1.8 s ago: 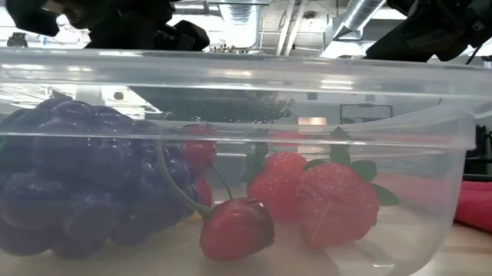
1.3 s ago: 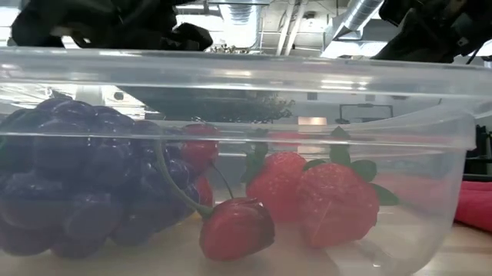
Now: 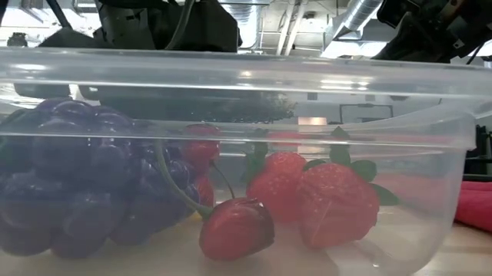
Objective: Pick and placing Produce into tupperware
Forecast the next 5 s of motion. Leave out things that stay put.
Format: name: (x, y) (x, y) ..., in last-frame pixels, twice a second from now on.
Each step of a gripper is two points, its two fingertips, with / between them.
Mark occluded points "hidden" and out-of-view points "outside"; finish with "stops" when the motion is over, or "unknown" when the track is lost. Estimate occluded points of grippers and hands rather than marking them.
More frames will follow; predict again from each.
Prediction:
purple grape bunch: (85, 177) (85, 177) (85, 177) (85, 177) (85, 177) (85, 177) (98, 177) (111, 176) (179, 179) (186, 179) (186, 179)
large red cherry with stem: (236, 228) (236, 228) (236, 228) (236, 228) (236, 228) (236, 228) (236, 228) (236, 228) (285, 232) (293, 233) (293, 233)
small dark red cherry: (198, 147) (198, 147) (198, 147) (198, 147) (198, 147) (198, 147) (199, 147) (200, 147) (105, 196) (99, 196) (98, 195)
red toy fruit: hidden hidden hidden hidden hidden (181, 114) (144, 102) (106, 89) hidden hidden hidden
robot's left gripper: (191, 173)/(173, 178) (197, 176)/(181, 179) (192, 178)/(175, 180) (180, 191)/(169, 191) (176, 176)/(175, 176) (204, 114)/(204, 114) outside (152, 90)/(152, 90) (194, 98)/(159, 86) (177, 13)/outside (144, 87)/(121, 95)
robot's right gripper: (352, 72)/(348, 79) (352, 71)/(348, 78) (351, 71)/(348, 78) (351, 71)/(348, 78) (351, 71)/(348, 78) (351, 70)/(348, 77) (351, 70)/(348, 77) (351, 68)/(347, 75) (353, 67)/(349, 75) (359, 63)/(355, 72) (362, 52)/(357, 61)

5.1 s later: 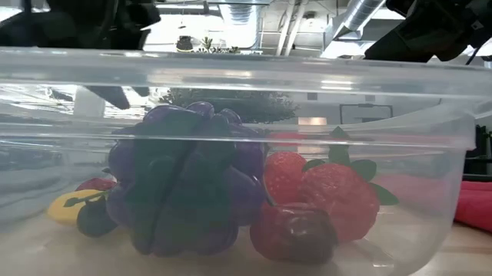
robot's left gripper: (144, 92)/(124, 105) (122, 70)/(103, 68) (136, 104)/(129, 99) (142, 123)/(132, 116) (148, 160)/(132, 162) (154, 156)/(137, 156) (161, 154)/(143, 151) (165, 153)/(148, 150) (167, 174)/(150, 174) (164, 170)/(158, 170) (183, 104)/(170, 94)
robot's right gripper: (362, 51)/(357, 61) (340, 77)/(337, 85) (331, 69)/(328, 77) (340, 63)/(336, 73) stops

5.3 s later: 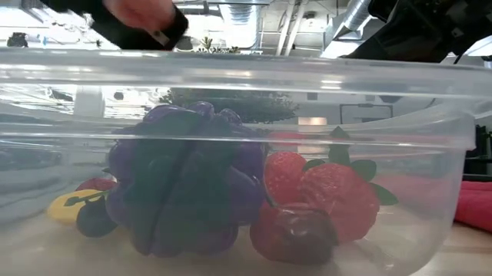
pink wrinkled toy produce: (140, 8) (112, 86) (44, 193) (32, 214) stops
robot's left gripper: (157, 19)/outside (130, 87)/(101, 69) (164, 84)/(81, 28) outside outside outside (146, 1)/outside (148, 5)/outside outside outside (202, 54)/(208, 46)
robot's right gripper: (340, 59)/(336, 69) (339, 57)/(335, 67) (338, 53)/(334, 63) outside outside/(416, 7) (394, 53)/(386, 58) (405, 49)/(395, 52) (395, 50)/(388, 54) (398, 47)/(391, 53) stops

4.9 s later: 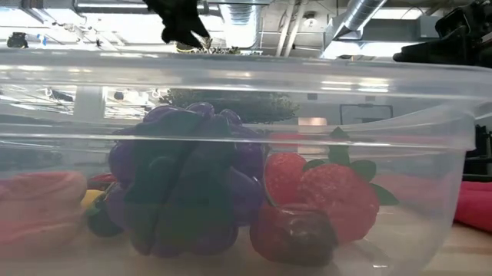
robot's left gripper: (200, 44)/(206, 35) (194, 100)/(203, 92) (199, 110)/(209, 100) (198, 110)/(211, 102) (206, 108)/(224, 99) (201, 105)/(223, 99) (200, 102)/(223, 99) (193, 110)/(217, 107) (194, 135)/(218, 130) (197, 151)/(221, 146) (202, 169)/(226, 164)

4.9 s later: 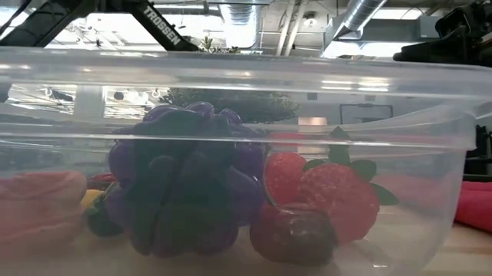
round coral toy fruit: hidden hidden hidden hidden hidden hidden (250, 44) hidden hidden (213, 12) (183, 40)
robot's left gripper: (201, 167)/(225, 162) (209, 168)/(221, 165) (213, 167)/(217, 167) (214, 166)/(217, 166) (220, 143)/(223, 142) (230, 94)/(232, 93) (244, 43)/(246, 43) outside outside outside (162, 40)/(177, 39)

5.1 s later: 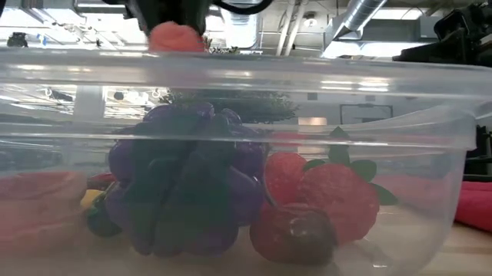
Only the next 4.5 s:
robot's left gripper: (162, 47)/(178, 46) (167, 68)/(242, 56) outside outside outside outside outside outside outside outside

